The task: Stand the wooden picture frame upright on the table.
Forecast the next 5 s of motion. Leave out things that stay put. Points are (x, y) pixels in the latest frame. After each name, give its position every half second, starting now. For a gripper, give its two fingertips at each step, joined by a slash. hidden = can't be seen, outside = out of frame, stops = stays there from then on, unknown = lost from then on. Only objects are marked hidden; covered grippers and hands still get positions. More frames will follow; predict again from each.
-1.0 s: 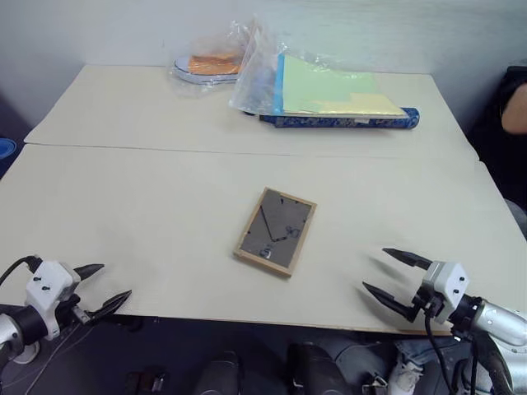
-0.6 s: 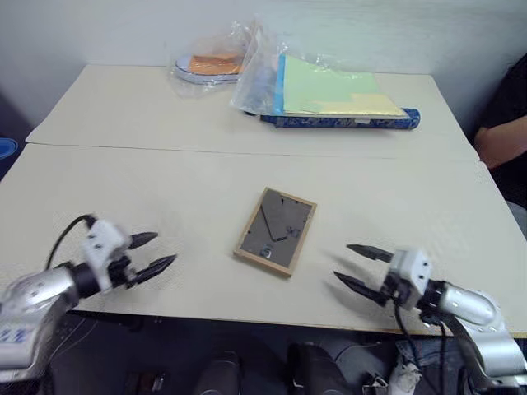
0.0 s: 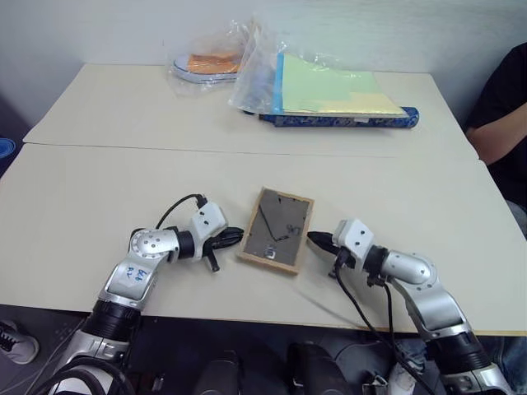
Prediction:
wooden picture frame: (276, 230) (278, 230) (283, 230) (281, 227) (283, 221) (285, 207) (281, 207) (272, 218) (268, 235) (276, 225) (284, 215)
left gripper: (244, 230)/(244, 235) (222, 235)/(230, 245) (254, 251)/(259, 249) (267, 249)/(273, 245) (269, 243)/(275, 241) (263, 228)/(269, 236) (260, 229)/(266, 236) (253, 242)/(258, 241) (249, 258)/(253, 251) (216, 235)/(224, 239) (183, 213)/(194, 228)
right gripper: (307, 234)/(307, 236) (316, 234)/(315, 236) (315, 245)/(315, 248) (312, 246)/(312, 249) (308, 232)/(304, 243) (297, 194)/(285, 226) (301, 211)/(284, 249) (296, 208)/(290, 244) (291, 207)/(287, 235) (293, 209)/(290, 228) (295, 211)/(292, 222)

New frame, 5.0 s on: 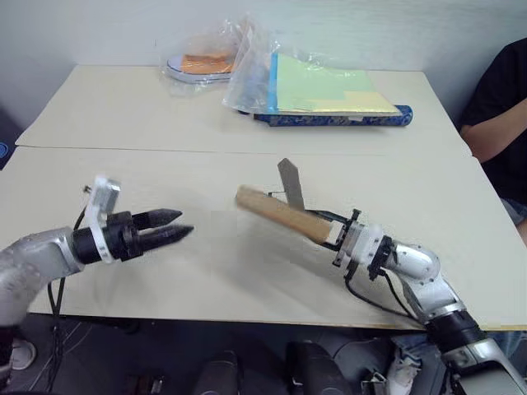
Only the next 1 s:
wooden picture frame: (284, 215) (294, 199) (294, 198)
left gripper: (183, 213)/(194, 228) (200, 216)/(214, 252) (197, 216)/(212, 249)
right gripper: (295, 211)/(292, 222) (298, 226)/(291, 235) (296, 229)/(288, 246)

